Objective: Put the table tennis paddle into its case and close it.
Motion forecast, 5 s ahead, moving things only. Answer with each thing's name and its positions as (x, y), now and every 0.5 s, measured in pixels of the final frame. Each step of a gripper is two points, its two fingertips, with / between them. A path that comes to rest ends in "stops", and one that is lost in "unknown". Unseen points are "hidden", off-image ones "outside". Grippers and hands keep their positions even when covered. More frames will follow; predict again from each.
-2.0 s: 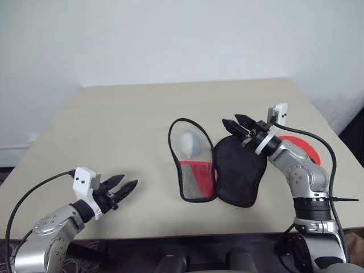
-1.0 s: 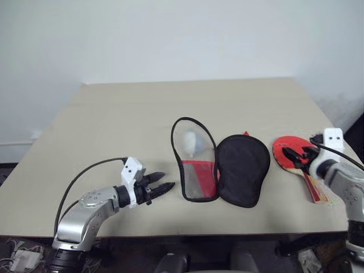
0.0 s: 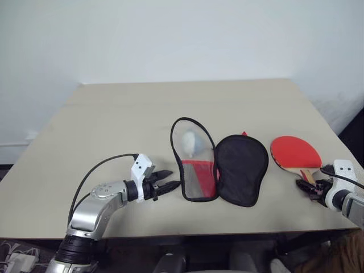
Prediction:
red table tennis paddle: (299, 160) (303, 160) (258, 142) (251, 153) (247, 160) (246, 162) (244, 163) (242, 162) stops
left gripper: (173, 172)/(181, 182) (173, 172)/(181, 182) (175, 172)/(183, 182) (177, 172)/(184, 182) (179, 172)/(186, 182) (179, 171)/(187, 182) (180, 171)/(187, 182) (179, 172)/(187, 182) (178, 171)/(186, 181) (178, 171)/(185, 181) (182, 168)/(189, 178)
right gripper: (296, 181)/(315, 180) (304, 180)/(312, 179) (264, 165)/(272, 165) (255, 174)/(264, 174) (249, 179)/(258, 179) (244, 177)/(258, 177) (243, 180)/(260, 179) (250, 197)/(266, 193) (244, 202)/(259, 195) (239, 205)/(252, 197) (249, 190)/(262, 181)

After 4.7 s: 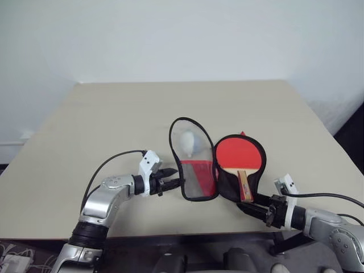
red table tennis paddle: (239, 162) (243, 163) (243, 163) (241, 163) (240, 163) (240, 163) (241, 163) (238, 170) (236, 183) (235, 196) (235, 195)
black and red paddle case: (217, 164) (221, 165) (230, 166) (240, 168) (240, 168) (239, 169) (241, 169) (237, 177) (235, 191) (234, 206) (234, 205)
blue and white plush zipper charm: (192, 144) (195, 143) (195, 144) (192, 146) (192, 145) (191, 145) (192, 146) (189, 148) (193, 152) (198, 157) (198, 157)
left gripper: (177, 171)/(185, 181) (185, 166)/(192, 176) (205, 164)/(212, 175) (222, 169)/(228, 176) (220, 174)/(223, 176) (228, 177)/(231, 178) (231, 179)/(234, 181) (224, 189)/(227, 191) (221, 207)/(224, 209) (220, 226)/(223, 229) (220, 224)/(223, 226)
right gripper: (237, 204)/(250, 195) (258, 182)/(271, 172) (271, 154)/(285, 148) (272, 134)/(289, 135) (272, 137)/(289, 140) (271, 139)/(289, 143) (271, 142)/(290, 146) (273, 143)/(292, 147) (270, 145)/(289, 148) (266, 146)/(285, 148) (265, 145)/(285, 146)

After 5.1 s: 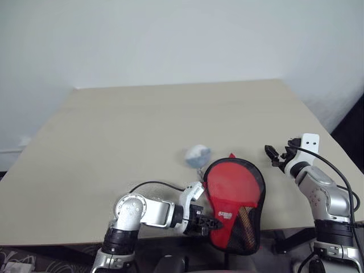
red table tennis paddle: (235, 195) (234, 193) (234, 193) (234, 193) (234, 193) (234, 193) (234, 193) (235, 193) (237, 194) (240, 195) (243, 197)
black and red paddle case: (234, 205) (234, 203) (234, 203) (234, 203) (234, 203) (234, 203) (234, 203) (235, 203) (237, 204) (239, 205) (242, 206)
blue and white plush zipper charm: (198, 156) (198, 155) (197, 155) (196, 155) (196, 155) (196, 155) (201, 146) (229, 139) (259, 151) (275, 179) (290, 206)
left gripper: (220, 224)/(223, 226) (224, 207)/(227, 210) (227, 197)/(232, 207) (230, 187)/(237, 205) (230, 187)/(237, 205) (230, 187)/(238, 205) (231, 186)/(238, 204) (232, 186)/(239, 203) (233, 186)/(240, 204) (234, 188)/(241, 206) (235, 190)/(242, 208)
right gripper: (265, 146)/(285, 146) (263, 144)/(283, 145) (253, 134)/(271, 133) (242, 123)/(259, 121) (218, 134)/(234, 130) (199, 148)/(212, 143) (198, 144)/(206, 140) (228, 138)/(232, 135) (259, 152)/(264, 148) (275, 179)/(281, 176) (291, 206)/(299, 204)

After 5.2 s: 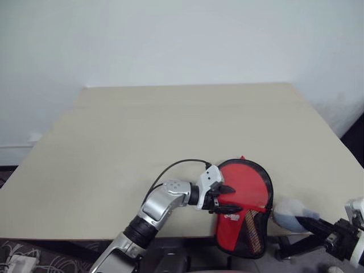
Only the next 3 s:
blue and white plush zipper charm: (294, 216) (289, 235) (295, 259) (299, 225) (284, 201) (287, 203) (292, 207)
left gripper: (236, 191)/(243, 209) (237, 192)/(244, 209) (238, 192)/(245, 210) (238, 192)/(245, 209) (236, 191)/(243, 208) (231, 178)/(238, 193) (224, 162)/(232, 175)
right gripper: (295, 217)/(302, 216) (288, 238)/(296, 238) (297, 267)/(305, 266) (300, 224)/(307, 224) (284, 197)/(292, 198) (280, 179)/(292, 179) (280, 157)/(296, 156)

